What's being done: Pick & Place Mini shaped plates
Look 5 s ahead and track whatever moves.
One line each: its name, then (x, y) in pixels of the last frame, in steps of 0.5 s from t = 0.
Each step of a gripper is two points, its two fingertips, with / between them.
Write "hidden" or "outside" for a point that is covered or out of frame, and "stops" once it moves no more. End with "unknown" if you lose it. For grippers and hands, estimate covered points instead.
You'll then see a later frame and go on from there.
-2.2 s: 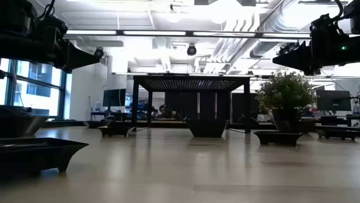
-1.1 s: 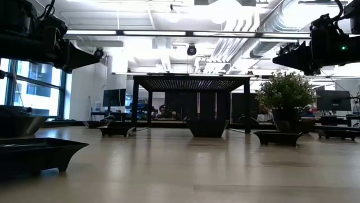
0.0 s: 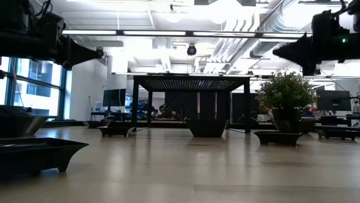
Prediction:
small black footed plate: (278, 138) (278, 138) (278, 138) (278, 138) (279, 138) (277, 119) (244, 63) (197, 38) (190, 65) (192, 70) (193, 74)
robot's left gripper: (100, 54)/(100, 54) (100, 49)/(100, 48) (100, 58)/(100, 58) (99, 65)/(99, 65) stops
robot's right gripper: (273, 51)/(273, 51) (265, 30)/(265, 30) (269, 64)/(269, 65) (270, 122)/(274, 128) (268, 138)/(269, 141) (269, 131)/(269, 132) (226, 43)/(227, 44) (199, 50)/(199, 50) (199, 72)/(199, 72) (201, 74)/(201, 75) (199, 74)/(203, 76)

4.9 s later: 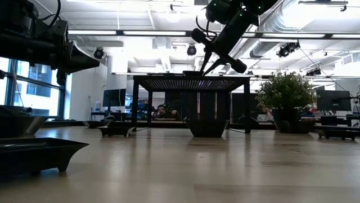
deep black angular dish: (206, 128) (206, 128) (206, 128) (205, 128) (205, 124) (204, 91) (190, 46) (174, 39) (169, 36) (166, 36) (164, 70)
robot's left gripper: (99, 67)/(99, 67) (98, 70)/(98, 70) (100, 77)/(100, 77) (101, 73)/(101, 73) (100, 73)/(100, 73) (100, 53)/(100, 53) (137, 28)/(137, 28) (153, 23)/(155, 17) (154, 27)/(155, 25) (153, 31)/(153, 31) (147, 41)/(147, 41)
robot's right gripper: (200, 74)/(202, 76) (208, 47)/(210, 49) (235, 57)/(235, 57) (230, 108)/(236, 112) (222, 124)/(227, 127) (218, 92)/(218, 92) (200, 37)/(200, 37) (184, 36)/(184, 36) (180, 33)/(180, 33) (176, 30)/(177, 30) (177, 31)/(180, 33)

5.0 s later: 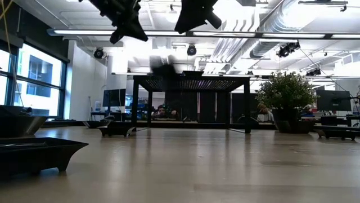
deep black angular dish: (164, 70) (162, 123) (163, 125) (161, 125) (158, 125) (155, 125) (154, 126) (154, 126) (154, 126) (154, 126) (153, 115)
robot's left gripper: (147, 41)/(147, 41) (145, 39)/(145, 39) (120, 41)/(120, 41) (104, 38)/(104, 38) (103, 39)/(103, 39) (103, 39)/(103, 39) (103, 62)/(104, 58) (120, 83)/(122, 80) (133, 104)/(138, 100) (132, 117)/(140, 114) (133, 123)/(134, 123)
robot's right gripper: (177, 31)/(180, 33) (183, 33)/(183, 33) (197, 46)/(197, 46) (186, 99)/(192, 104) (178, 119)/(186, 123) (177, 113)/(178, 113) (179, 91)/(179, 91) (201, 60)/(203, 62) (222, 34)/(223, 36) stops

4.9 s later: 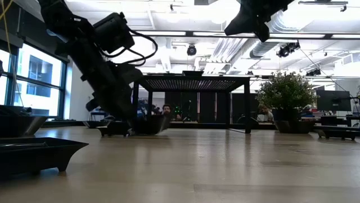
deep black angular dish: (151, 124) (159, 79) (167, 34) (163, 52) (160, 69) (160, 73) stops
robot's left gripper: (132, 123)/(135, 122) (148, 103)/(148, 103) (150, 42)/(150, 42) (145, 67)/(145, 67) (146, 76)/(146, 76) (147, 76)/(148, 75) (148, 77)/(151, 74) (149, 67)/(152, 65) (146, 44)/(147, 44) (131, 43)/(131, 43) (129, 43)/(129, 43)
robot's right gripper: (225, 33)/(225, 34) (225, 34)/(225, 35) (223, 32)/(224, 33) (223, 32)/(223, 33) (223, 32)/(223, 33) (223, 32)/(223, 33) (223, 32)/(223, 33) (226, 29)/(226, 30) (280, 56)/(280, 56) (337, 101)/(330, 107) outside

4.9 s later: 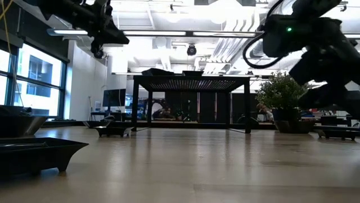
robot's right gripper: outside outside/(354, 127) outside/(345, 129) (357, 126)/(357, 126) (318, 95)/(318, 95) (359, 115)/(341, 120) outside outside outside/(357, 130) outside outside

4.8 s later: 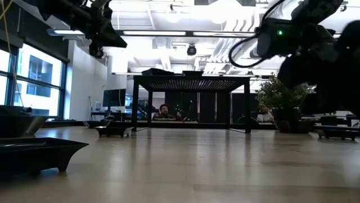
shallow black plate: hidden hidden hidden (357, 114) (292, 49) (213, 46) (214, 75) stops
robot's left gripper: (127, 46)/(127, 46) (127, 46)/(127, 46) (127, 46)/(127, 46) (127, 46)/(127, 46) (127, 46)/(127, 46) (129, 43)/(129, 42) (128, 44)/(128, 44) (128, 44)/(128, 44) (126, 49)/(126, 49) (117, 59)/(117, 59) (70, 86)/(70, 85)
robot's right gripper: outside outside outside outside (291, 53)/(291, 53) (223, 50)/(223, 50) (225, 78)/(225, 78) (229, 80)/(230, 81) (230, 66)/(235, 70) (220, 33)/(220, 34) (228, 31)/(228, 31)

